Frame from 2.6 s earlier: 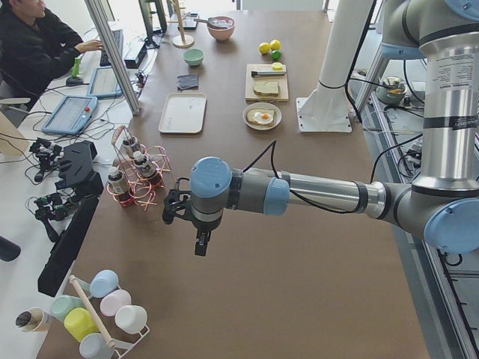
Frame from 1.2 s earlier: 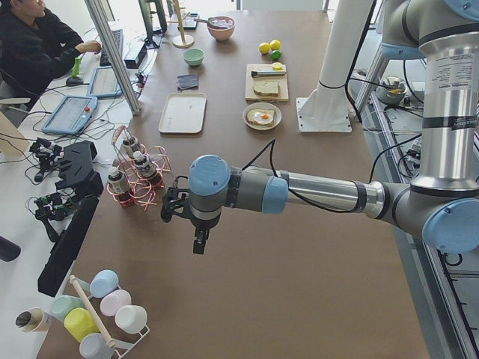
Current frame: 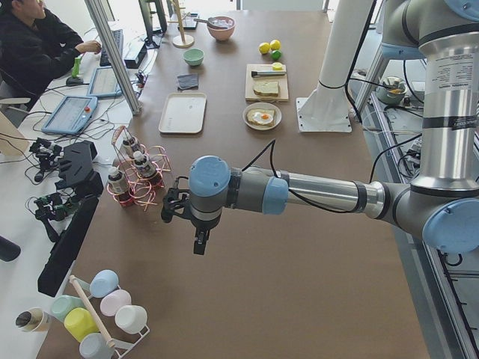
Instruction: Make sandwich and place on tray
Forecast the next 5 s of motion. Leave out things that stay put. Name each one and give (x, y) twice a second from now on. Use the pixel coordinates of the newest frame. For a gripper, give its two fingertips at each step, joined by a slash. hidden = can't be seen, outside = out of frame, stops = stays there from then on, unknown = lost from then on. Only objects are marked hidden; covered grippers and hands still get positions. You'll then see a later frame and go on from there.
robot's left gripper: (201, 248)/(207, 220) (200, 248)/(206, 220) (197, 245)/(203, 217) (193, 238)/(201, 211) (192, 235)/(201, 209) (193, 233)/(202, 207) (194, 227)/(203, 202) (191, 184)/(199, 163) (202, 150)/(205, 131) (214, 137)/(215, 119) (216, 134)/(217, 117)
robot's right gripper: (233, 3)/outside (233, 4)/outside (234, 4)/outside (233, 5)/(235, 0) (229, 5)/(231, 0) (227, 6)/(229, 1) (226, 12)/(226, 7) (223, 21)/(222, 17) (223, 33)/(224, 30) (234, 50)/(235, 48) (246, 66)/(246, 64)

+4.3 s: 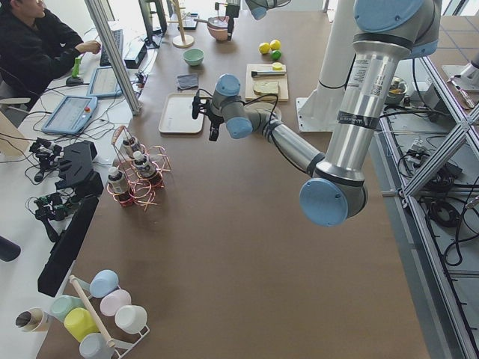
plain bread slice: (266, 88) (266, 88) (266, 88) (266, 88) (266, 88) (266, 88) (265, 87) (264, 87) (262, 82) (259, 88) (259, 97)
robot's right gripper: (229, 42)/(230, 40) (241, 61)/(241, 59) (254, 73)/(253, 70) (259, 77)/(258, 74) (263, 80)/(262, 77) (266, 84)/(265, 80) (267, 86)/(266, 83) (264, 83)/(264, 83) (263, 79)/(263, 79) (259, 85)/(259, 85) (259, 99)/(259, 99)

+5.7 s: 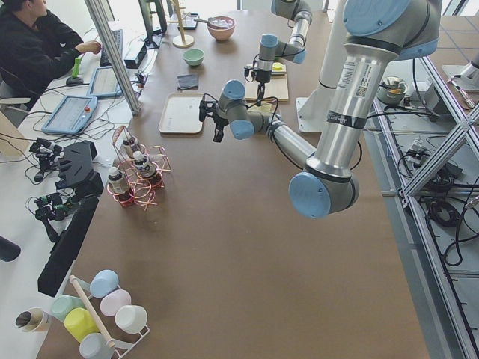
plain bread slice: (260, 108) (260, 110) (260, 111) (260, 111) (260, 111) (260, 111) (259, 110) (258, 110) (255, 106) (234, 104) (206, 103)
round white plate: (262, 116) (262, 116) (262, 116) (262, 116) (262, 116) (262, 116) (261, 116) (260, 115) (257, 109) (237, 107) (209, 105)
bread slice with fried egg: hidden hidden hidden hidden hidden hidden (260, 116) (259, 115) (255, 110) (235, 108) (208, 107)
robot's left gripper: (215, 141)/(216, 125) (215, 140)/(216, 124) (221, 137)/(222, 120) (235, 132)/(236, 118) (253, 132)/(254, 121) (257, 133)/(258, 125) (258, 133)/(258, 128) (259, 130)/(259, 130) (257, 125)/(257, 125) (238, 120)/(238, 119) (208, 114)/(207, 114)
robot's right gripper: (258, 107)/(258, 107) (260, 106)/(259, 104) (252, 93)/(252, 89) (237, 75)/(239, 73) (229, 67)/(232, 65) stops

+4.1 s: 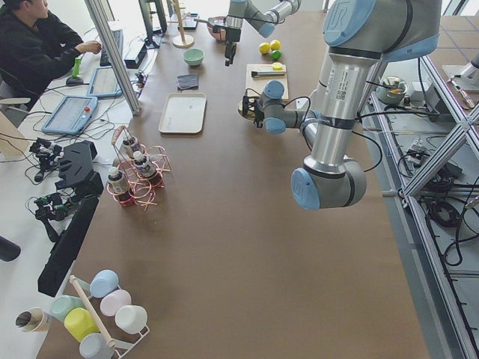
plain bread slice: (254, 105) (226, 104) (198, 103) (177, 102) (177, 104) stops
round white plate: (256, 108) (229, 106) (202, 105) (181, 104) (181, 107) (181, 109) stops
bread slice with fried egg: (254, 108) (228, 107) (201, 106) (180, 106) (180, 108) (180, 110) stops
robot's left gripper: (255, 123)/(255, 123) (228, 118)/(228, 118) (202, 114)/(201, 113) (187, 118)/(187, 118) (186, 123)/(186, 121) (187, 126)/(182, 114) (182, 132)/(178, 116) (191, 141)/(189, 124) (199, 167)/(200, 148) (180, 206)/(189, 185) (191, 234)/(199, 208)
robot's right gripper: (228, 67)/(231, 66) (228, 67)/(231, 65) (228, 67)/(231, 65) (227, 67)/(231, 65) (227, 67)/(230, 65) (226, 66)/(229, 64) (224, 64)/(227, 62) (218, 53)/(222, 49) (222, 32)/(224, 23) (229, 10)/(229, 0) (236, 3)/outside

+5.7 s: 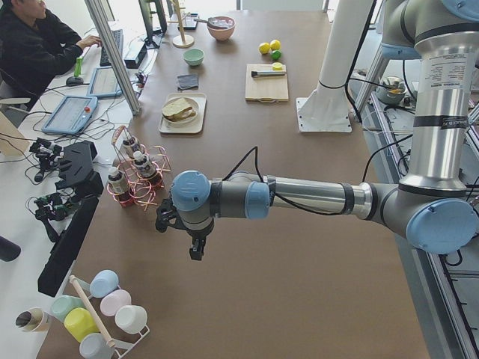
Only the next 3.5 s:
robot's left gripper: (200, 253)/(207, 225) (198, 259)/(205, 231) (198, 259)/(204, 232) (197, 259)/(204, 231) (197, 259)/(204, 231) (194, 258)/(201, 230) (191, 257)/(198, 230) (189, 256)/(196, 228)

